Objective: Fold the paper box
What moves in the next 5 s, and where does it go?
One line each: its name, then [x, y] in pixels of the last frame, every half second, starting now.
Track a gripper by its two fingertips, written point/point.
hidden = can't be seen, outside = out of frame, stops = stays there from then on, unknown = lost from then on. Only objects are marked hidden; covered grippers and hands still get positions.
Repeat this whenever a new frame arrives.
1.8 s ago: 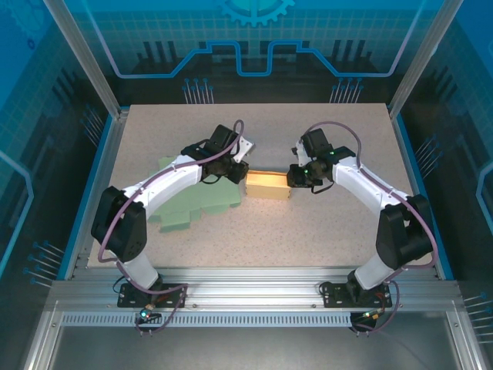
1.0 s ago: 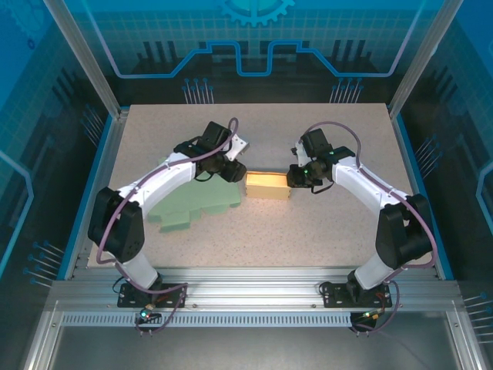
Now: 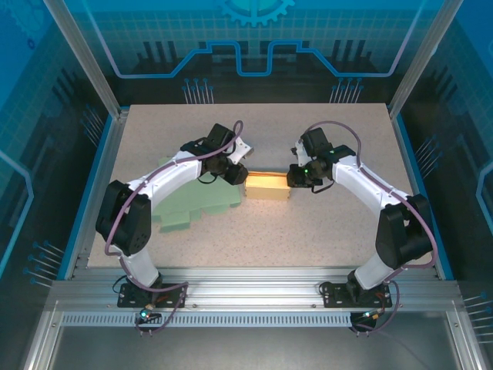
robot's left gripper: [239, 173]/[244, 177] [240, 172]/[242, 174] [246, 173]/[246, 173] [248, 174]/[249, 174] [246, 179]/[246, 179] [246, 179]/[246, 179] [239, 180]/[248, 182] [235, 166]/[251, 167] [238, 173]/[254, 170] [244, 176]/[252, 174] [246, 176]/[254, 175]

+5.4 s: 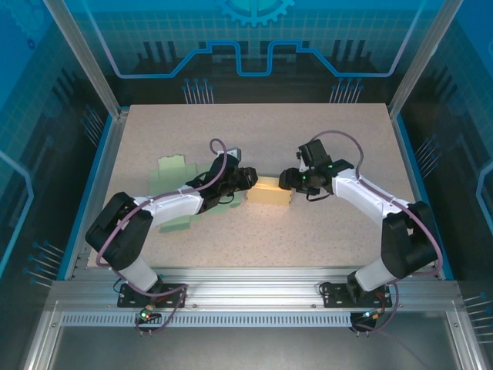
yellow-orange paper box: [270, 190] [268, 189] [268, 189] [268, 189] [270, 189] [277, 185] [289, 174] [301, 156] stops
robot's left gripper: [246, 177]/[254, 175] [245, 180]/[252, 178] [242, 181]/[250, 180] [251, 173]/[265, 194] [258, 170]/[264, 194] [259, 177]/[261, 189] [279, 165]/[281, 176] [291, 152]/[292, 173] [276, 152]/[287, 178] [183, 168]/[210, 163] [167, 235]/[178, 215]
robot's right gripper: [283, 183]/[299, 187] [284, 183]/[292, 185] [284, 183]/[291, 184] [285, 183]/[292, 185] [286, 186]/[294, 188] [289, 192]/[302, 194] [311, 177]/[338, 182] [343, 183]/[372, 191] [337, 183]/[363, 189] [316, 184]/[340, 191] [311, 188]/[335, 196]

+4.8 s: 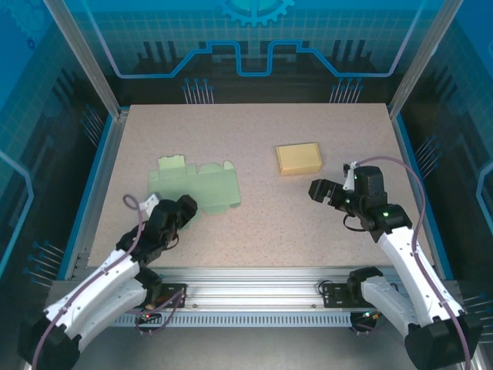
green paper box blank: [193, 191] [193, 191] [193, 191] [195, 190] [211, 189] [227, 183] [242, 196] [248, 194] [250, 193] [247, 186] [248, 181]
robot's left gripper: [170, 219]/[189, 201] [163, 237]/[171, 218] [161, 236]/[171, 218] [162, 235]/[167, 227] [174, 207]/[174, 207] [181, 182]/[182, 182] [201, 179]/[201, 180] [208, 176]/[208, 176] [211, 176]/[211, 176] [209, 143]/[227, 158] [225, 124]/[237, 149]
robot's right gripper: [313, 187]/[337, 195] [311, 187]/[334, 196] [313, 186]/[336, 196] [315, 192]/[337, 203] [315, 196]/[337, 207] [310, 193]/[332, 204] [281, 179]/[303, 177] [270, 176]/[288, 172] [280, 174]/[285, 173] [285, 172]/[286, 172] [286, 176]/[287, 176]

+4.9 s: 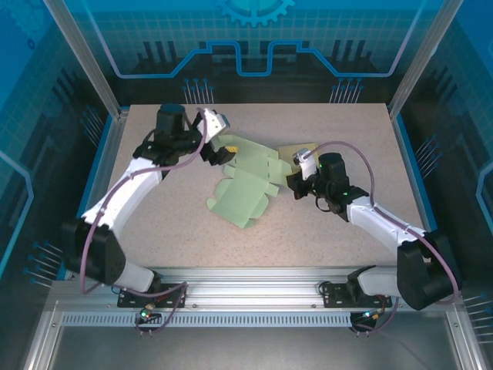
green paper box blank: [248, 180] [248, 183] [246, 186] [246, 188] [249, 192] [264, 199] [271, 190] [273, 199] stops
robot's left gripper: [222, 123]/[236, 148] [229, 131]/[235, 154] [232, 135]/[234, 147] [231, 144]/[233, 154] [231, 154]/[231, 154] [241, 165]/[241, 166] [248, 160]/[248, 161] [255, 169]/[256, 170] stops
robot's right gripper: [286, 176]/[287, 176] [286, 178]/[286, 178] [285, 180]/[285, 180] [284, 180]/[284, 180] [285, 178]/[286, 178] [298, 180]/[311, 179] [311, 182]/[337, 190] [296, 173]/[319, 180] [284, 166]/[304, 172] [282, 172]/[301, 179] [282, 170]/[302, 178]

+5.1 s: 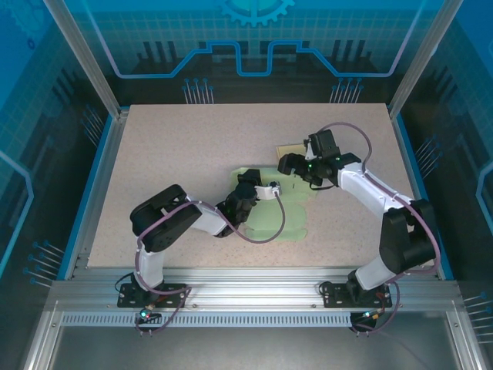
green paper box blank: [275, 202] [277, 199] [279, 197] [276, 202] [277, 200] [280, 189] stops
robot's right gripper: [282, 168]/[303, 176] [283, 165]/[307, 170] [283, 155]/[309, 158] [282, 165]/[305, 168] [283, 169]/[303, 175] [288, 170]/[311, 177] [295, 157]/[314, 168] [297, 150]/[311, 158] [305, 154]/[324, 161] [294, 154]/[313, 159] [292, 160]/[312, 165]

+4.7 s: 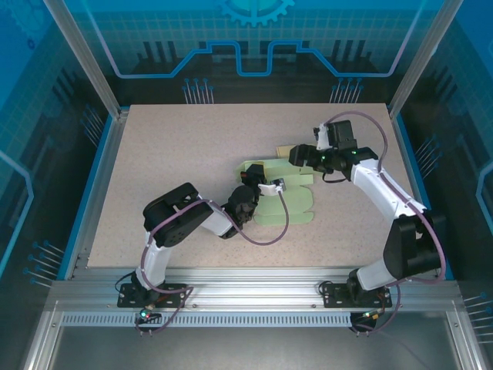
green paper box blank: [281, 190] [282, 189] [283, 188] [283, 187] [283, 184] [283, 183] [283, 181] [284, 182] [285, 182] stops
robot's right gripper: [292, 158]/[311, 162] [289, 160]/[308, 165] [283, 161]/[298, 166] [302, 172]/[327, 179] [318, 194]/[337, 209] [310, 188]/[333, 195] [309, 177]/[325, 181] [307, 169]/[320, 172] [307, 169]/[321, 172] [308, 170]/[322, 174] [305, 168]/[314, 169]

